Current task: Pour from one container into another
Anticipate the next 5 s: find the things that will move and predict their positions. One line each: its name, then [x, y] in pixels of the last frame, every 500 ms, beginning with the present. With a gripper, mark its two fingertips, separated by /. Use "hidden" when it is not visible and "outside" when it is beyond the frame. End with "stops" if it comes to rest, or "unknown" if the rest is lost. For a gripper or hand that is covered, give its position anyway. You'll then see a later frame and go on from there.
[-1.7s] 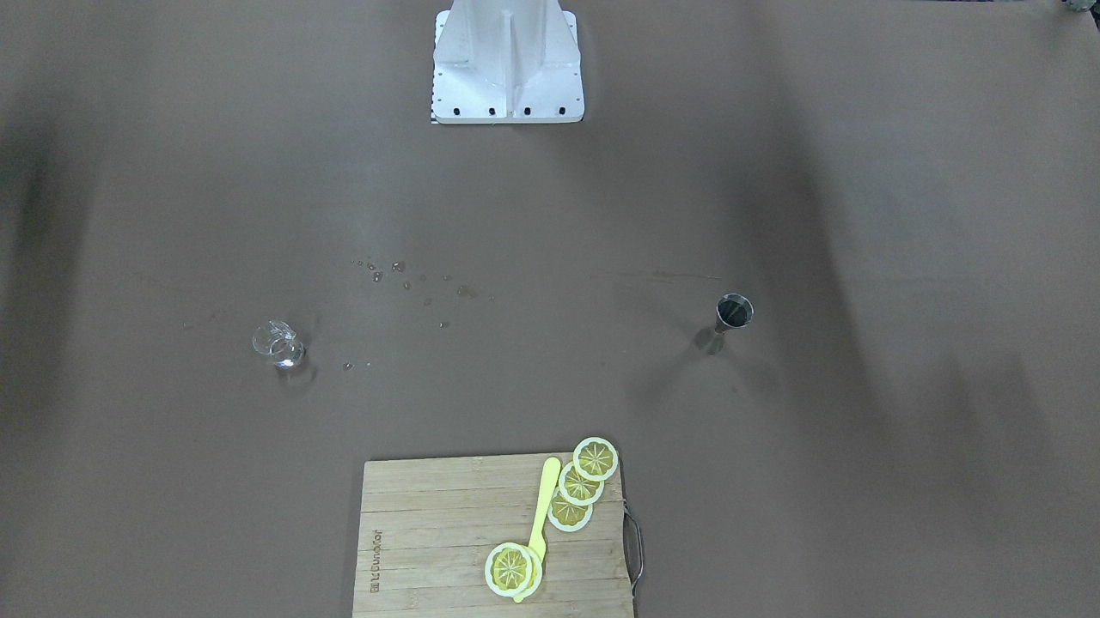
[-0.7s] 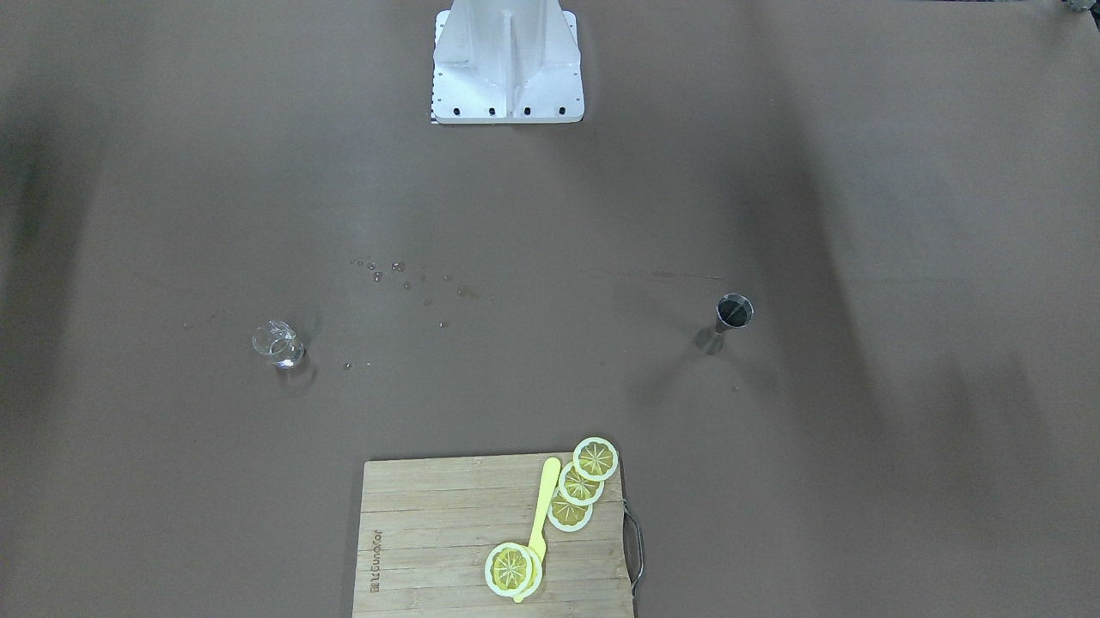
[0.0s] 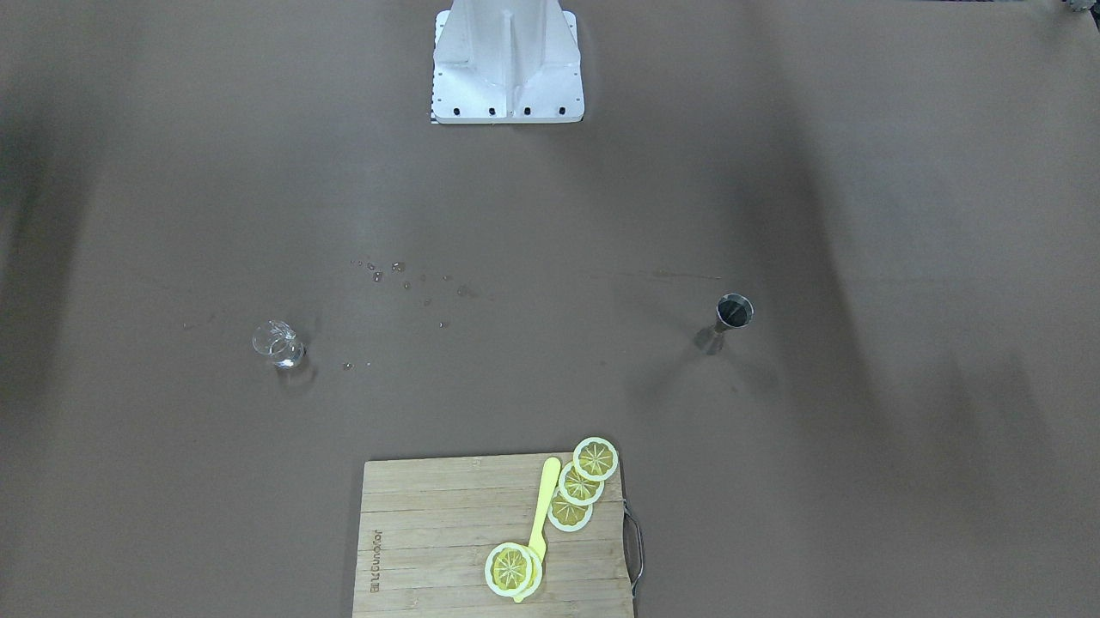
robot's right gripper: outside outside outside outside outside outside outside [14, 303]/outside [92, 298]/[34, 356] [145, 291]/[101, 349] [176, 293]/[139, 349]

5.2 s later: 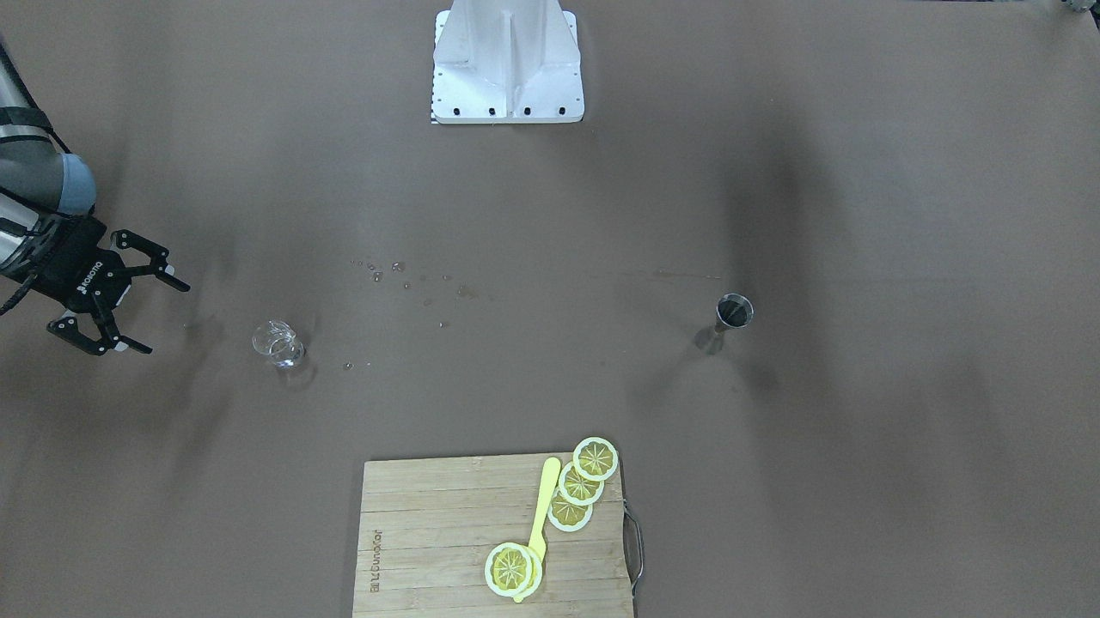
robot's left gripper: outside outside [1086, 239]/[1031, 253] [974, 237]/[917, 251] [891, 225]/[831, 237] [817, 206]/[753, 214] [723, 184]/[661, 192] [729, 182]/[669, 190] [752, 195]/[689, 205] [744, 200]/[683, 210] [733, 204]/[678, 217]
robot's right gripper: [187, 293]/[151, 349] [192, 298]/[157, 354] [199, 293]/[164, 351] [205, 282]/[177, 341] [201, 275]/[179, 333] [212, 305]/[186, 361] [239, 311]/[219, 366] [251, 306]/[236, 361] [260, 318]/[246, 374] [266, 313]/[255, 369] [274, 308]/[265, 365]

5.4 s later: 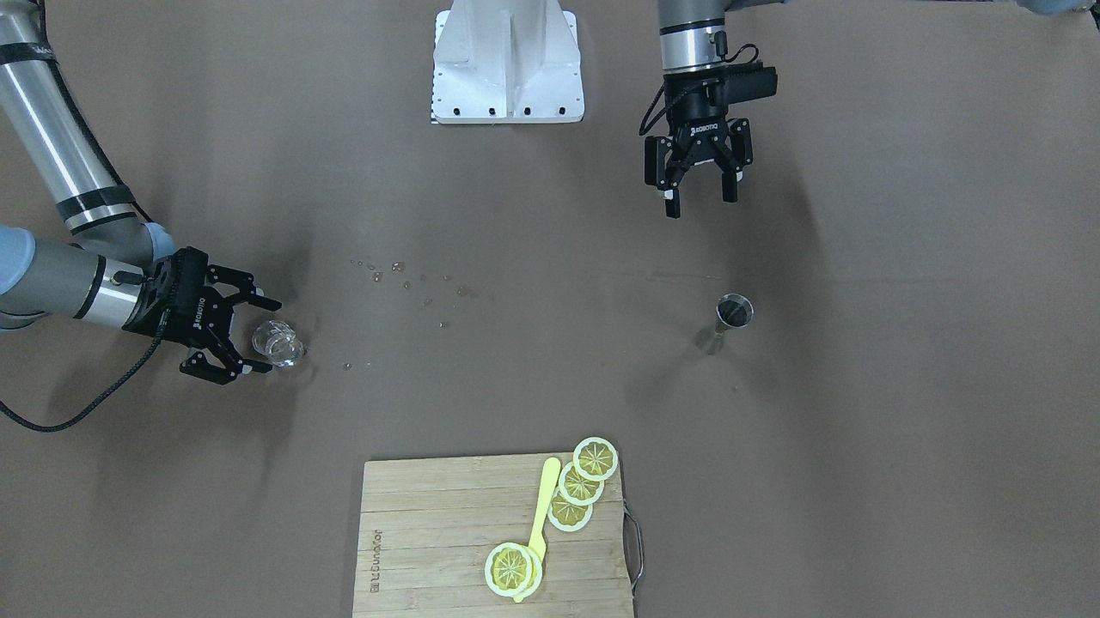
clear glass cup: [278, 345] [278, 345] [278, 345] [278, 345] [278, 345] [278, 341] [281, 337] [271, 342] [253, 353] [242, 360] [259, 346]
robot's left gripper: [728, 205]/[676, 220] [729, 225]/[679, 243] [722, 249]/[672, 267] [726, 267]/[674, 286] [741, 282]/[690, 304] [752, 297]/[704, 322] [762, 309]/[712, 335] [756, 318]/[705, 343] stops
robot's right gripper: [279, 310]/[270, 367] [284, 311]/[275, 367] [289, 314]/[281, 369] [291, 316]/[284, 368] [292, 316]/[284, 368] [293, 320]/[287, 365] [296, 328]/[291, 358] [291, 331]/[286, 361] [266, 347]/[258, 378] [259, 361]/[250, 393] [269, 359]/[258, 394]

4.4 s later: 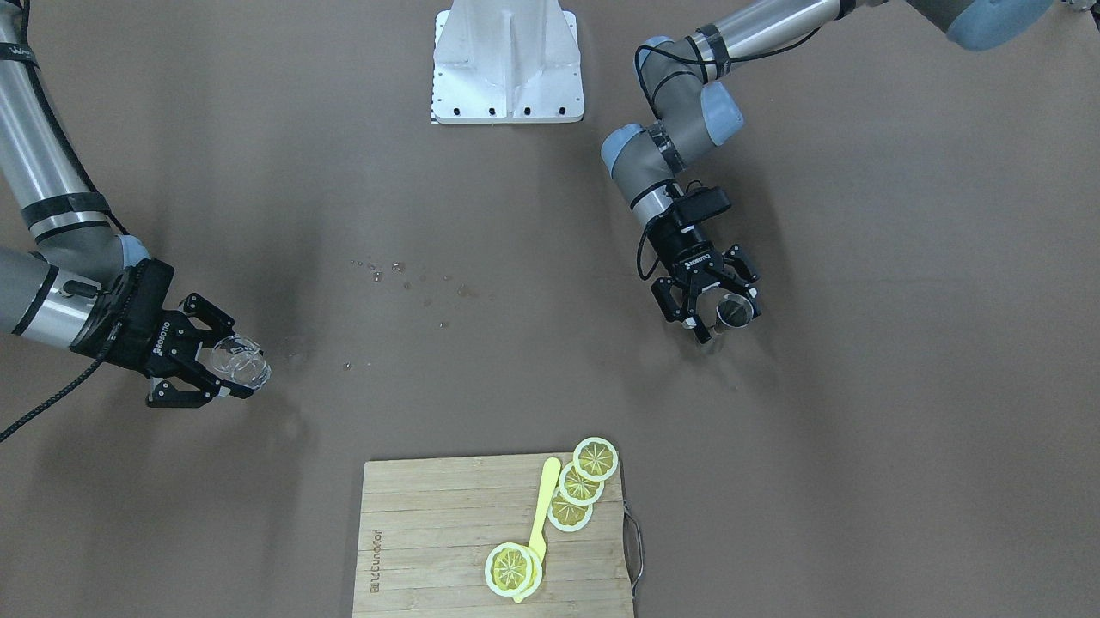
clear glass cup: [239, 362] [256, 348] [274, 334] [285, 322] [278, 320] [272, 317] [268, 316] stops
metal jigger: [724, 324] [724, 324] [724, 324] [724, 324] [724, 324] [724, 324] [728, 325] [736, 327] [744, 330] [664, 322] [610, 312]
robot's left gripper: [755, 318]/[708, 341] [748, 318]/[705, 338] [746, 321]/[709, 339] [745, 323]/[713, 339] [746, 321]/[714, 338] [742, 322]/[711, 338] [734, 329]/[720, 336] [741, 330]/[729, 336] [754, 339]/[740, 346] [676, 332]/[660, 335] [609, 330]/[593, 329]
robot's right gripper: [260, 359]/[251, 391] [265, 361]/[255, 395] [292, 339]/[280, 375] [310, 318]/[297, 355] [299, 317]/[285, 354] [292, 314]/[278, 350] stops

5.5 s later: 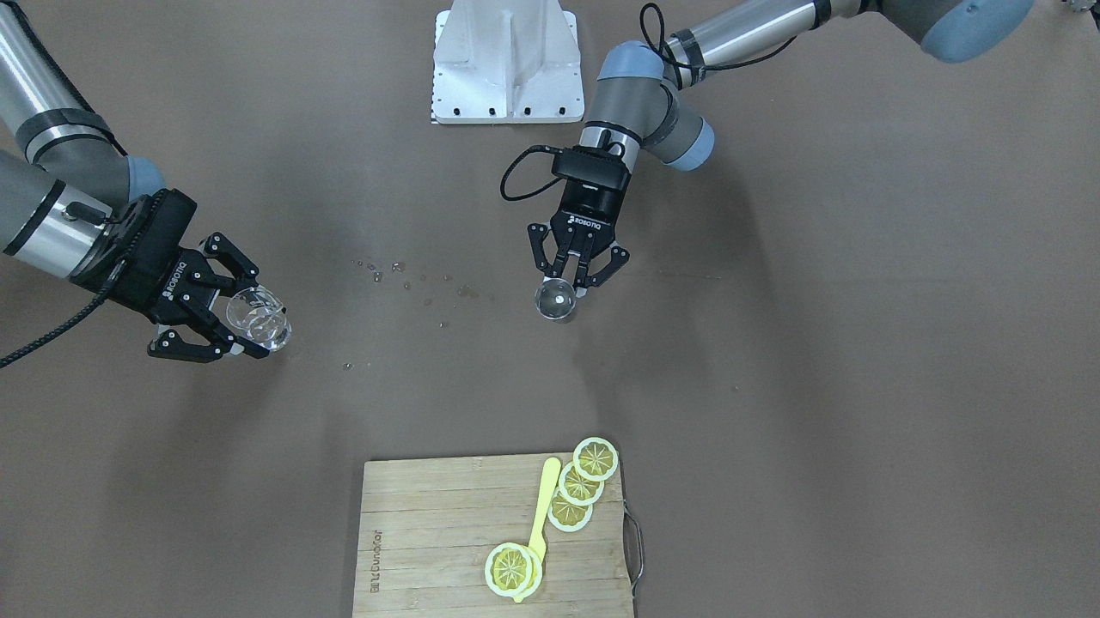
clear glass cup: [258, 318] [248, 315] [237, 313] [227, 311] [248, 264] [271, 216] [309, 192] [335, 173] [341, 163] [346, 160] [350, 164]
metal jigger: [557, 300] [530, 279] [504, 257] [477, 236] [474, 227] [471, 218] stops
robot's left gripper: [564, 316]/[550, 312] [519, 295]/[506, 287] [500, 276]/[488, 267] [480, 256]/[470, 246] [464, 244]/[456, 234] [471, 236]/[462, 226] stops
robot's right gripper: [281, 316]/[267, 351] [279, 316]/[264, 352] [269, 317]/[253, 353] [252, 309]/[235, 345] [270, 285]/[255, 319] [290, 221]/[278, 252] [337, 188]/[327, 218] [341, 174]/[330, 202] stops

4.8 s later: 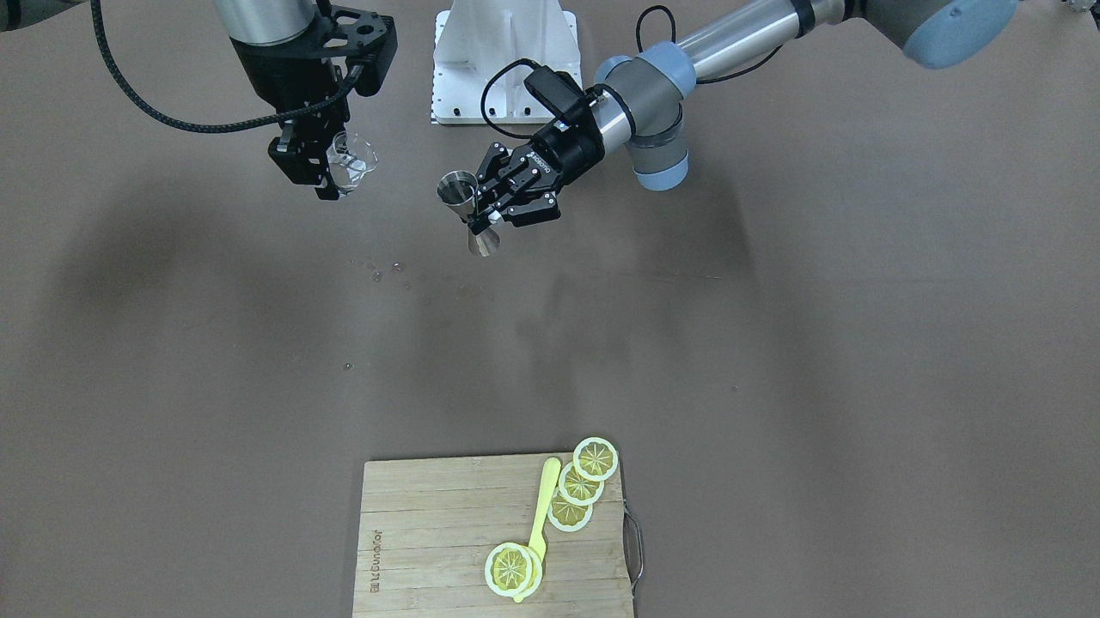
clear glass cup: [349, 163] [351, 165] [354, 167] [363, 170] [382, 176] [383, 172] [385, 167] [394, 166] [402, 166] [408, 164] [412, 163]
robot's right gripper: [343, 168]/[332, 196] [344, 173]/[334, 201] [345, 174]/[335, 201] [353, 175]/[343, 203] [373, 182]/[364, 210] [374, 178]/[364, 207] [370, 170]/[359, 199] [375, 163]/[364, 193] [387, 164]/[377, 195] stops

